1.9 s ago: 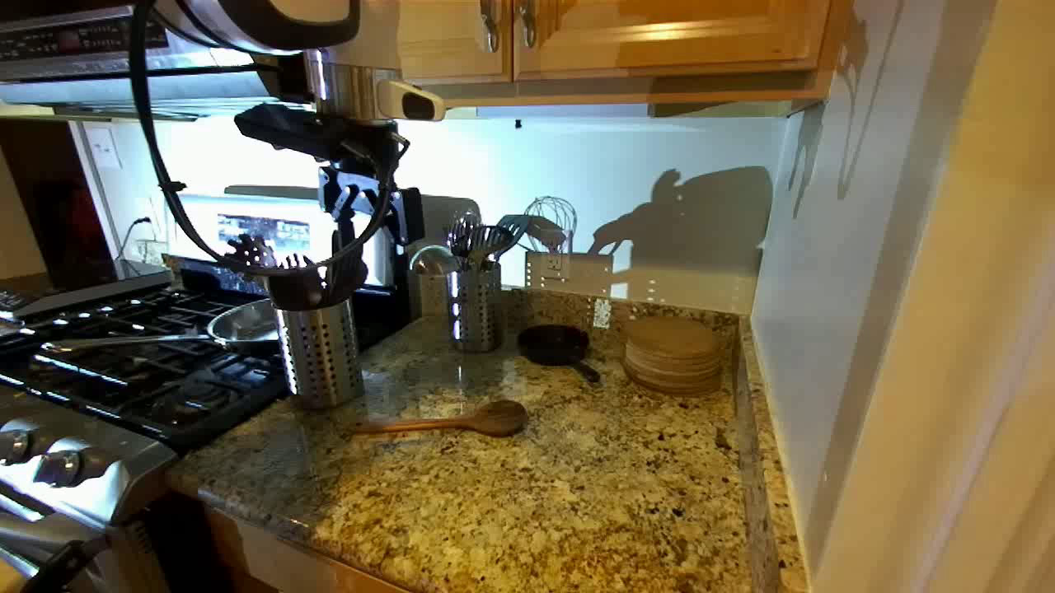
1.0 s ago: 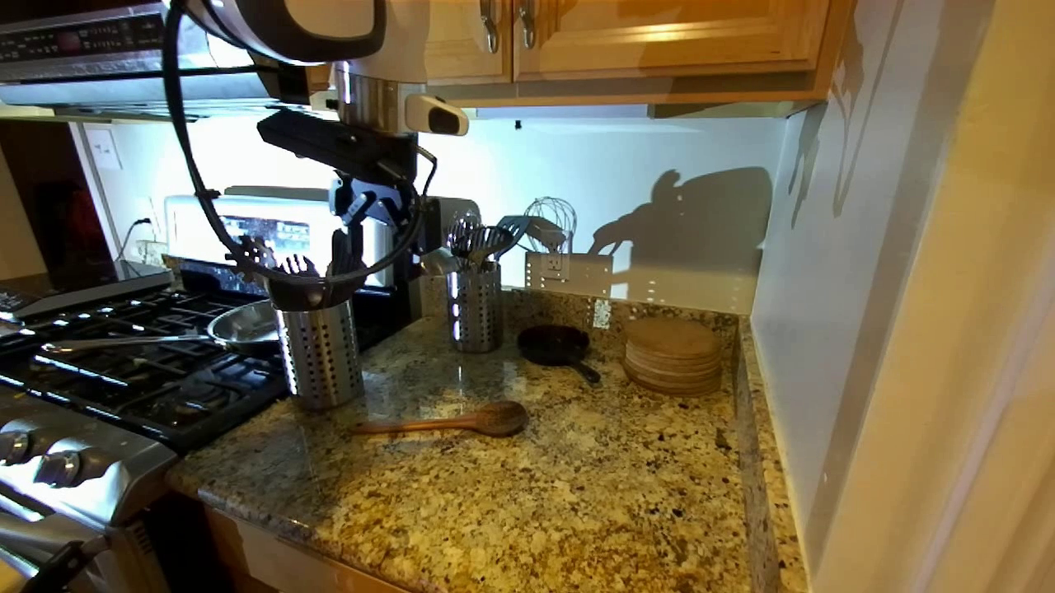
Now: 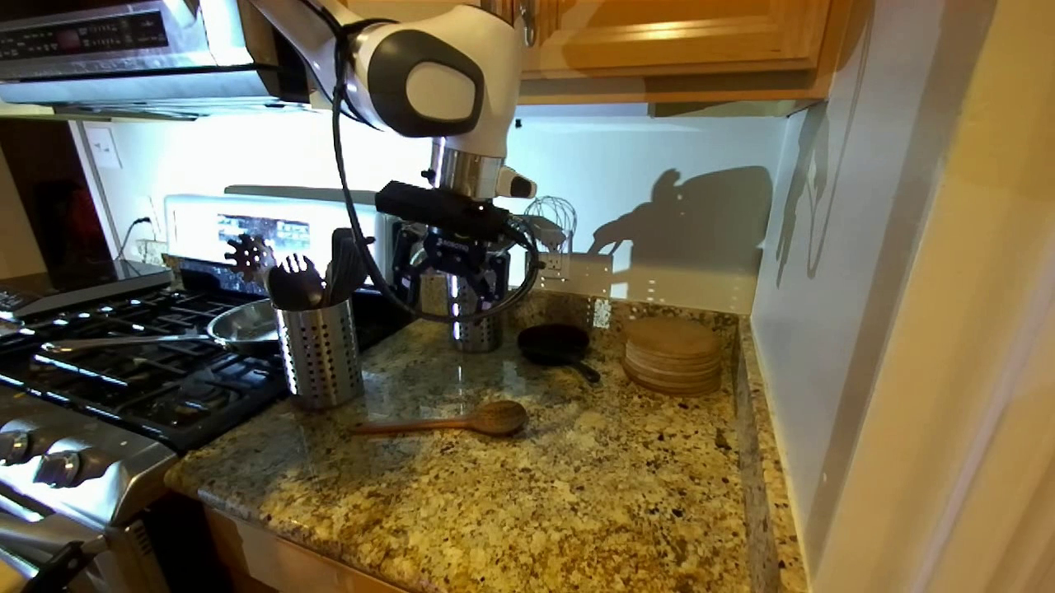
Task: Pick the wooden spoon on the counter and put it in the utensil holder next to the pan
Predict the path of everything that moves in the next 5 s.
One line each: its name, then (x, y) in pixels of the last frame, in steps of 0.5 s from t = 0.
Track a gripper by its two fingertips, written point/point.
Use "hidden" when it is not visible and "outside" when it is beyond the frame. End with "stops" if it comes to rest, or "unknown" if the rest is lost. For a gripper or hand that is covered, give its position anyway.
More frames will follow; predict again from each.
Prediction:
gripper: (476, 323)/(417, 307) (479, 327)/(420, 311) (507, 369)/(447, 354) (525, 401)/(465, 385) (528, 411)/(473, 393) (540, 416)/(487, 398) (542, 415)/(491, 398) (539, 423)/(491, 404) (514, 425)/(485, 412) (506, 425)/(490, 418) (506, 425)/(502, 423)

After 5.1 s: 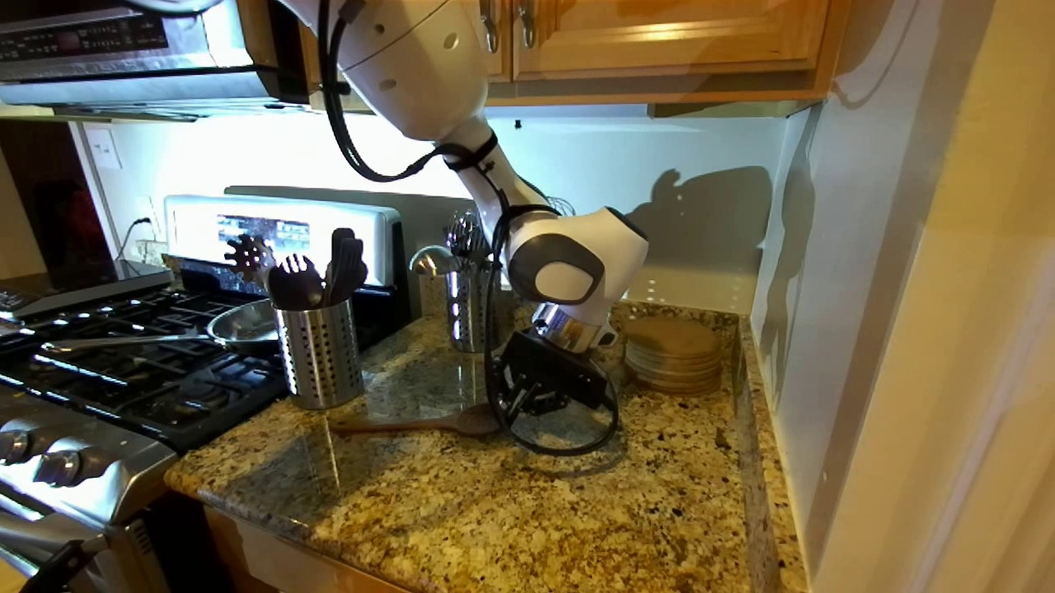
wooden spoon: (430, 423) (452, 437) (457, 441) (457, 441) (457, 441) (457, 441) (457, 441) (457, 441) (451, 441) (445, 438) (445, 433)
gripper: (508, 426)/(504, 424) (536, 444)/(532, 441) (542, 456)/(529, 448) (553, 457)/(514, 436) (550, 450)/(499, 422) (540, 446)/(490, 418) (544, 450)/(494, 422) (543, 451)/(497, 425) (535, 451)/(502, 432) (523, 446)/(515, 442) (523, 445)/(517, 441)

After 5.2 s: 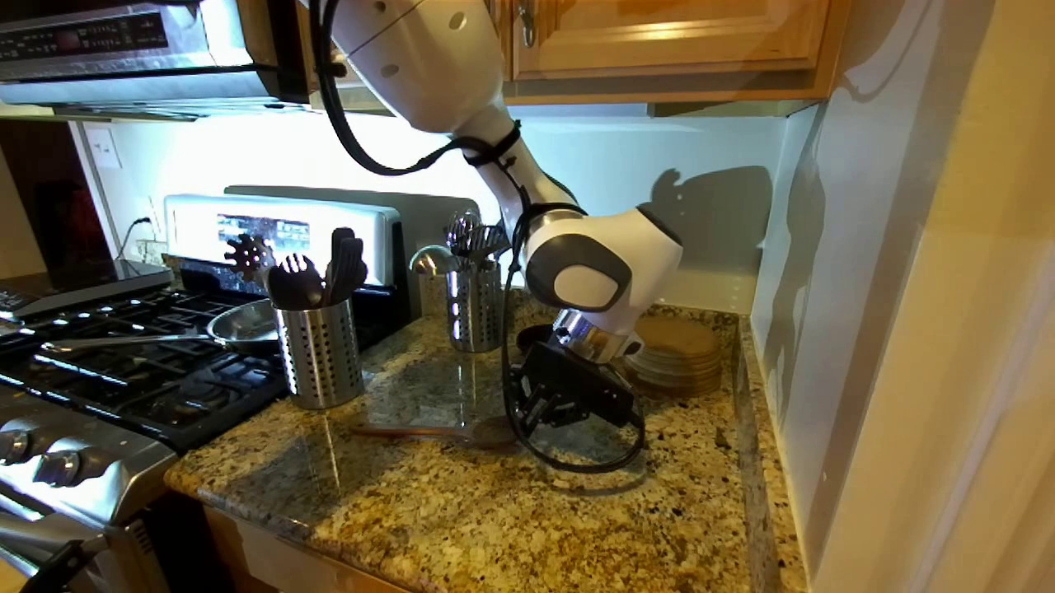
wooden spoon: (447, 432) (442, 402) (438, 372) (442, 329) (452, 282) (460, 246) (464, 223) (456, 218) (448, 213) (437, 199) (424, 172)
gripper: (526, 437)/(519, 434) (515, 394)/(511, 391) (505, 369)/(501, 366) (525, 315)/(521, 313) (529, 247)/(524, 245) (525, 194)/(520, 194) (507, 153)/(502, 154) (478, 134)/(473, 136) (473, 138)/(468, 140) (473, 138)/(468, 140) (456, 109)/(452, 110)

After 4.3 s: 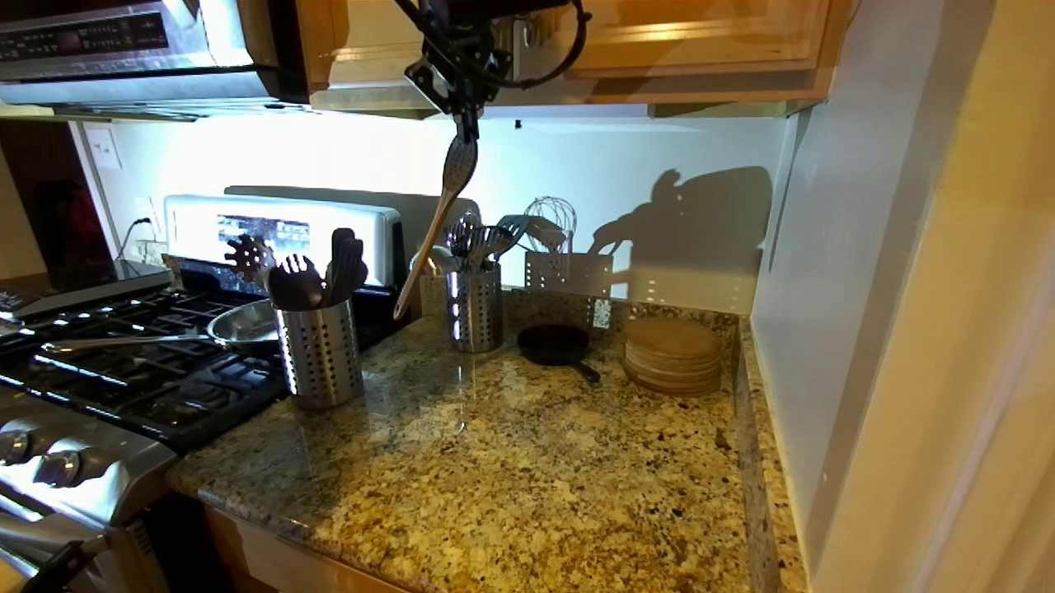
wooden spoon: (443, 211) (430, 185) (417, 158) (382, 127) (361, 109) (344, 94) (332, 96) (324, 107) (319, 127) (322, 168) (327, 199)
gripper: (473, 138)/(468, 140) (467, 131)/(462, 132) (440, 80)/(436, 82) (398, 49)/(394, 51) (358, 37)/(354, 40) (340, 13)/(337, 15) (321, 18)/(318, 20) (313, 30)/(310, 32) (325, 53)/(322, 55) (332, 92)/(329, 94) (339, 114)/(337, 117)

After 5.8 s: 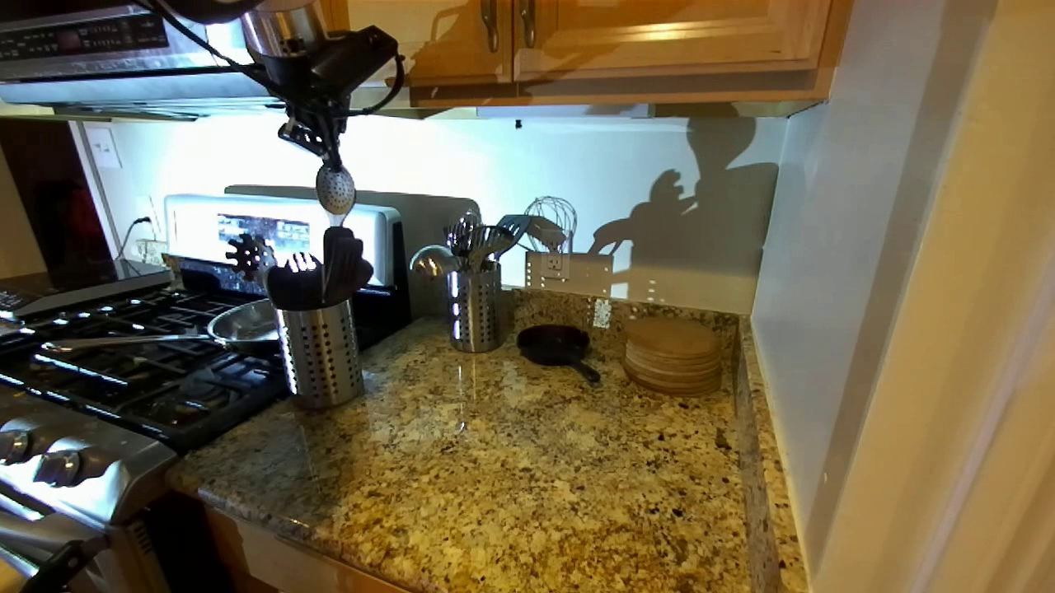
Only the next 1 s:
wooden spoon: (335, 247) (335, 278) (335, 309)
gripper: (336, 166)/(334, 169) (333, 186)/(327, 191) (333, 169)/(306, 187)

